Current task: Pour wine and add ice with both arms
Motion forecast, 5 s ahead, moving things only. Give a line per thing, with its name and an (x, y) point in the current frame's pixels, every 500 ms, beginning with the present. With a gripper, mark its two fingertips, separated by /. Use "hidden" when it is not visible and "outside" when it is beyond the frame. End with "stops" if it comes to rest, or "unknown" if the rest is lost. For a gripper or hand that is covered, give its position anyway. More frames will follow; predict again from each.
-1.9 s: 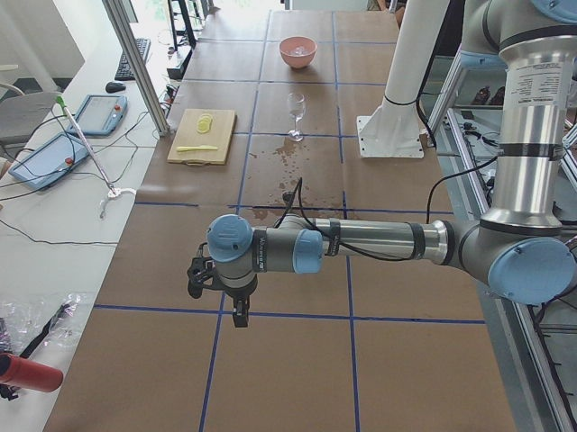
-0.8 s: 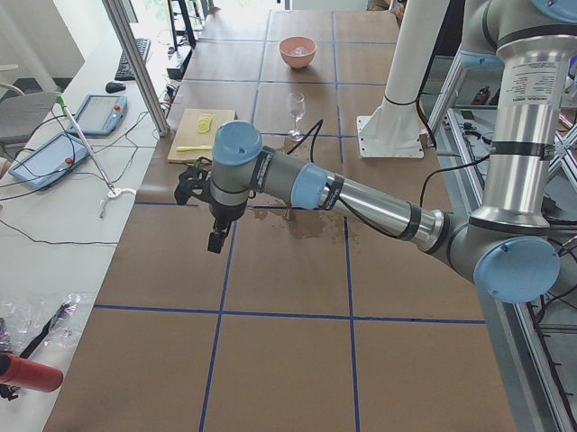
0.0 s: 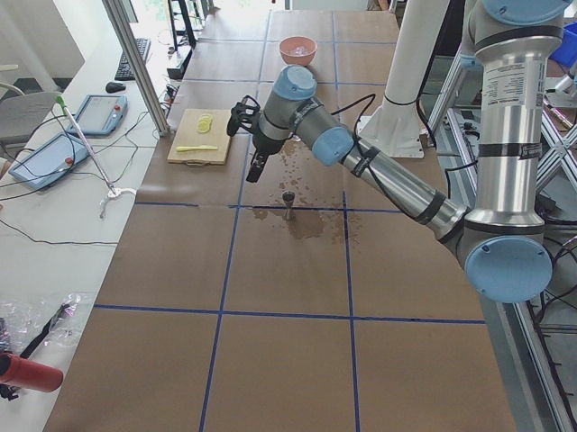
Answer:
robot's left gripper: (247, 183)/(256, 159) (282, 177)/(286, 154) (295, 188)/(297, 165) (307, 201)/(306, 180) (302, 214)/(300, 194) (295, 219)/(294, 200) (290, 218)/(289, 199) (287, 216)/(286, 199) (284, 216)/(284, 202) (282, 212)/(282, 207) (281, 206)/(281, 202)
robot's right gripper: (275, 6)/(278, 0) (275, 7)/(277, 1) (275, 7)/(277, 2) (273, 6)/(276, 1) (270, 10)/(274, 5) (270, 16)/(276, 12) (272, 21)/(279, 17) (273, 26)/(280, 21) (274, 29)/(280, 24) (274, 31)/(281, 26) (276, 37)/(283, 31)

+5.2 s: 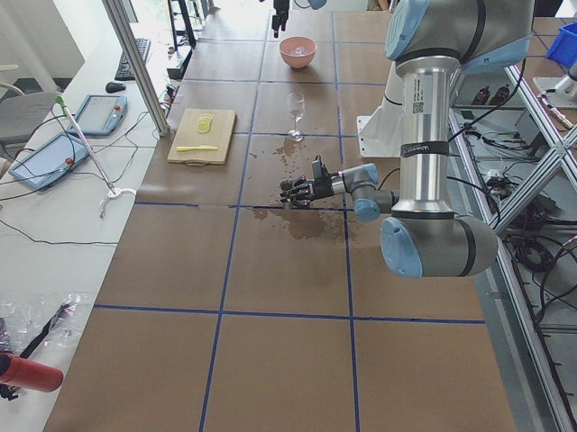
steel jigger: (286, 193) (282, 178) (278, 162) (275, 140) (273, 118) (276, 105) (283, 98) (290, 96) stops
robot's left gripper: (281, 202)/(280, 197) (276, 183)/(276, 179) (270, 169)/(271, 165) (264, 147)/(265, 144) (266, 122)/(268, 119) (269, 106)/(271, 104) (278, 104)/(281, 103) (283, 101)/(286, 100) stops
robot's right gripper: (277, 40)/(284, 34) (281, 43)/(287, 36) (289, 45)/(295, 37) (296, 49)/(300, 41) stops

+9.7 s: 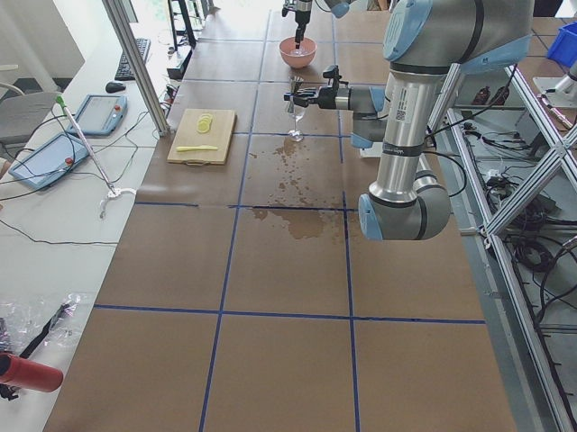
steel jigger: (294, 95) (293, 107) (293, 120) (292, 131) (292, 140) (292, 150) (292, 157) (293, 161) stops
robot's left gripper: (284, 99)/(286, 97) (284, 111)/(285, 109) (283, 122)/(285, 121) (282, 135)/(284, 133) (283, 143)/(285, 142) (284, 156)/(286, 154) (284, 160)/(286, 159) (284, 163)/(286, 161) stops

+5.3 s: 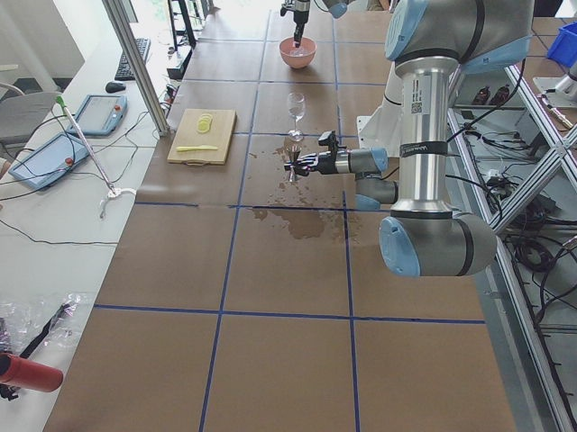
steel jigger: (293, 166) (292, 177) (292, 186) (291, 192) (291, 198) stops
robot's left gripper: (285, 169)/(287, 166) (285, 178)/(287, 175) (285, 193)/(286, 189) (284, 201)/(285, 197) (284, 207)/(285, 202) (284, 207)/(285, 202) (285, 207)/(286, 201) (287, 211)/(290, 198) (295, 218)/(299, 200) (304, 215)/(310, 197) (316, 214)/(323, 195)
robot's right gripper: (297, 49)/(298, 47) (292, 39)/(293, 38) (290, 35)/(291, 34) (290, 33)/(291, 32) (287, 31)/(288, 30) (285, 29)/(286, 28) (285, 29)/(285, 28) (283, 28)/(284, 27) (279, 29)/(280, 29) (277, 37)/(278, 37) (272, 50)/(273, 50)

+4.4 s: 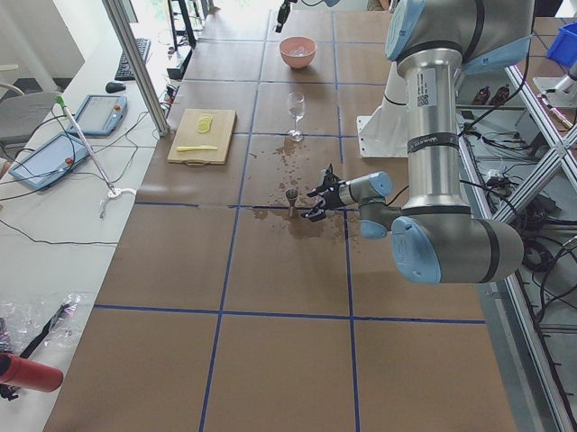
robot's left gripper: (301, 216)/(307, 197) (313, 215)/(320, 196) (322, 211)/(328, 192) (323, 200)/(328, 180) (315, 191)/(321, 170) (312, 182)/(317, 160) (310, 173)/(314, 153) (307, 167)/(312, 147) (276, 141)/(283, 123) (242, 140)/(253, 122) (201, 181)/(212, 159)
robot's right gripper: (278, 35)/(279, 34) (273, 46)/(274, 46) (271, 62)/(272, 62) (279, 83)/(280, 82) (292, 95)/(293, 94) (298, 96)/(300, 95) (299, 96)/(301, 94) (298, 94)/(302, 91) (291, 85)/(297, 81) (274, 64)/(278, 60) (259, 46)/(260, 37)

